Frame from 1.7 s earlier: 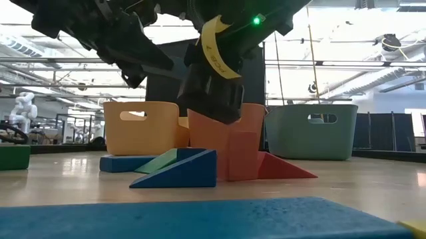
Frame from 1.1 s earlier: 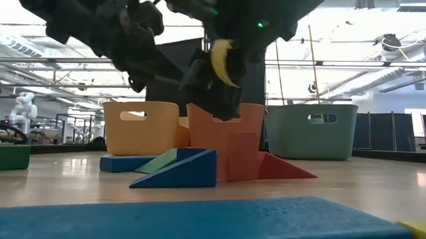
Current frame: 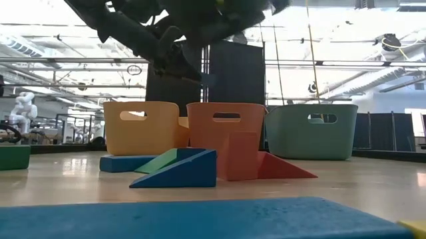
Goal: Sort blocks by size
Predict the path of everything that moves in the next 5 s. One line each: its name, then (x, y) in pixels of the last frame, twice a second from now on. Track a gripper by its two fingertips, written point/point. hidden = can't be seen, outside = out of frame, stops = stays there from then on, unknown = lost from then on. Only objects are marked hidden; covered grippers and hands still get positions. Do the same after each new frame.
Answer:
flat blue rectangular block: (198, 79) (193, 89) (189, 95) hidden hidden hidden hidden hidden hidden hidden hidden
green wedge block: (162, 163) (162, 163) (162, 163) (162, 163) (162, 163) (162, 163) (162, 163) (162, 163) (163, 163) (169, 162) (175, 160)
robot's left gripper: (198, 79)/(199, 78) (196, 86)/(197, 85) (198, 97)/(199, 96) (212, 107)/(214, 107) (213, 106)/(217, 104) (201, 85)/(205, 81) (157, 50)/(158, 42) (106, 80)/(104, 69) (110, 96)/(106, 83) (105, 121)/(101, 112) (105, 123)/(100, 114)
robot's right gripper: (194, 50)/(217, 39) outside (230, 3)/(248, 1) (244, 49)/(262, 45) (234, 56)/(252, 53) (233, 69)/(246, 63) (172, 62)/(181, 68) (154, 99)/(157, 100) (154, 144)/(153, 138) (161, 162)/(157, 155) (162, 167)/(159, 161)

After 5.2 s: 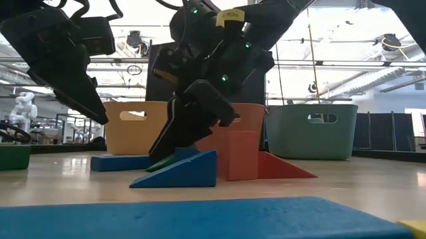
flat blue rectangular block: (128, 163) (130, 163) (130, 162) (140, 162) (146, 114) (146, 106) (149, 106) (152, 106) (178, 101) (202, 93) (214, 82)
green wedge block: (177, 160) (196, 161) (200, 161) (208, 161) stops
robot's left gripper: (105, 123)/(101, 114) (108, 121)/(104, 112) (112, 119)/(108, 111) (115, 94)/(111, 88) (114, 92)/(102, 90) (127, 105)/(115, 110) (135, 105)/(128, 108) (138, 107)/(135, 108) (153, 110)/(152, 112) (194, 91)/(196, 91) (206, 81)/(208, 80)
robot's right gripper: (162, 171)/(160, 165) (172, 179)/(168, 173) (169, 175)/(168, 173) (172, 164)/(172, 161) (173, 120)/(176, 118) (172, 111)/(175, 109) (171, 110)/(174, 108) (176, 105)/(181, 100) (230, 91)/(233, 86) (267, 110)/(269, 111) (257, 126)/(260, 126)

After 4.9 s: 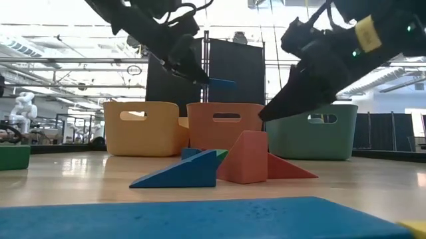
flat blue rectangular block: (215, 82) (214, 85) (221, 94) (222, 101) hidden hidden hidden hidden hidden hidden hidden
robot's left gripper: (206, 82)/(208, 81) (203, 83)/(206, 81) (215, 96)/(219, 95) (217, 104)/(221, 103) (216, 104)/(220, 104) (216, 104)/(222, 104) (203, 94)/(207, 93) (172, 84)/(172, 83) (110, 96)/(108, 94) (23, 108)/(16, 100) outside
robot's right gripper: (260, 117)/(263, 118) (243, 136)/(247, 136) (238, 128)/(243, 129) (243, 135)/(246, 134) (242, 135)/(246, 134) (242, 134)/(246, 133) (236, 127)/(239, 126) (188, 124)/(190, 122) (152, 127)/(154, 124) (146, 117)/(149, 117) (146, 117)/(149, 118)

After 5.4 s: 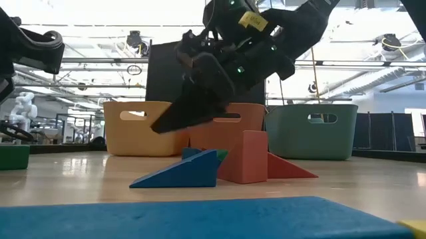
green rectangular block: (8, 157) (11, 157) (14, 157) (45, 146) (114, 117) (174, 90) (211, 77) (218, 90) hidden hidden hidden
robot's left gripper: outside (3, 157)/(1, 158) (13, 165)/(8, 169) (51, 155)/(50, 157) (121, 124)/(121, 125) (178, 97)/(179, 96) (215, 80)/(217, 78) (223, 92)/(225, 90) (221, 93)/(226, 89) (205, 80)/(208, 76) (149, 64)/(146, 56)
robot's right gripper: (152, 127)/(156, 129) (166, 146)/(171, 147) (168, 147)/(174, 147) (208, 119)/(212, 117) (249, 150)/(254, 147) (259, 151)/(266, 151) (253, 141)/(260, 142) (252, 138)/(259, 140) (253, 138)/(259, 140) (254, 139)/(261, 140) (253, 139)/(259, 137)

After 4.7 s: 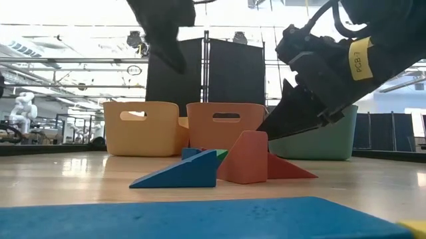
flat blue rectangular block: hidden hidden hidden hidden hidden hidden hidden hidden (73, 133) (145, 111) (192, 87)
robot's left gripper: (185, 75)/(186, 70) (129, 51)/(123, 39) (12, 19)/outside outside outside outside outside outside (92, 139)/(77, 142) (152, 113)/(145, 115) (209, 85)/(208, 86)
robot's right gripper: (254, 138)/(261, 138) (249, 138)/(255, 136) (245, 139)/(251, 136) (241, 136)/(248, 133) (241, 136)/(248, 133) (240, 137)/(247, 133) (239, 138)/(246, 135) (241, 132)/(249, 128) (243, 133)/(250, 129) (252, 140)/(259, 136) (255, 139)/(263, 136)

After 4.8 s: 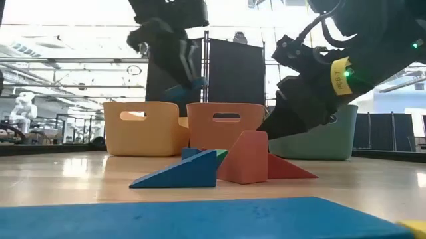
flat blue rectangular block: (186, 89) (203, 85) (220, 80) (224, 87) hidden hidden hidden hidden hidden hidden hidden
robot's left gripper: (192, 89)/(189, 89) (226, 75)/(226, 75) (230, 71)/(231, 70) (228, 86)/(229, 85) (218, 102)/(221, 100) (215, 106)/(218, 102) (211, 105)/(208, 98) (208, 76)/(203, 68) (198, 75)/(180, 64) (206, 114)/(200, 113) (211, 102)/(209, 99)
robot's right gripper: (254, 138)/(262, 135) (257, 136)/(265, 134) (261, 138)/(269, 136) (264, 140)/(272, 138) (266, 139)/(274, 136) stops

